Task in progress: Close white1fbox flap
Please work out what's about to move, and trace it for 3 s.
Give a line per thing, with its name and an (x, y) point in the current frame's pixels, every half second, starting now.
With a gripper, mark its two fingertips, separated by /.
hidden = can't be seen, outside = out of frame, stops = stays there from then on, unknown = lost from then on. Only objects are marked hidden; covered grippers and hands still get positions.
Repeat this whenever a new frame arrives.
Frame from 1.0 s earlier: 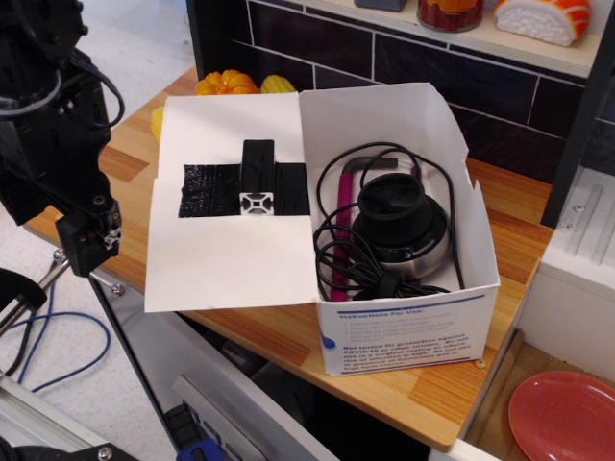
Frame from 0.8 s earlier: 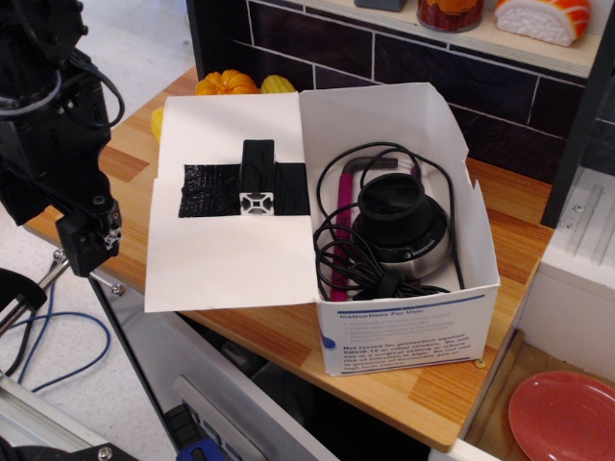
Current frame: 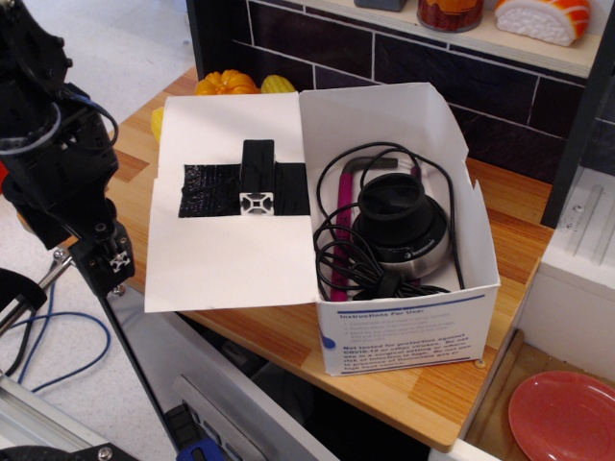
white cardboard box flap: (232, 202) (233, 199) (235, 195) (263, 175) (313, 165) (377, 175) (392, 197)
black robot gripper: (51, 246)/(105, 294) (63, 242)/(113, 291) (75, 233)/(123, 283) (118, 159)/(170, 218) (197, 97)/(257, 165) (313, 144)/(382, 206) (340, 212)/(407, 270)

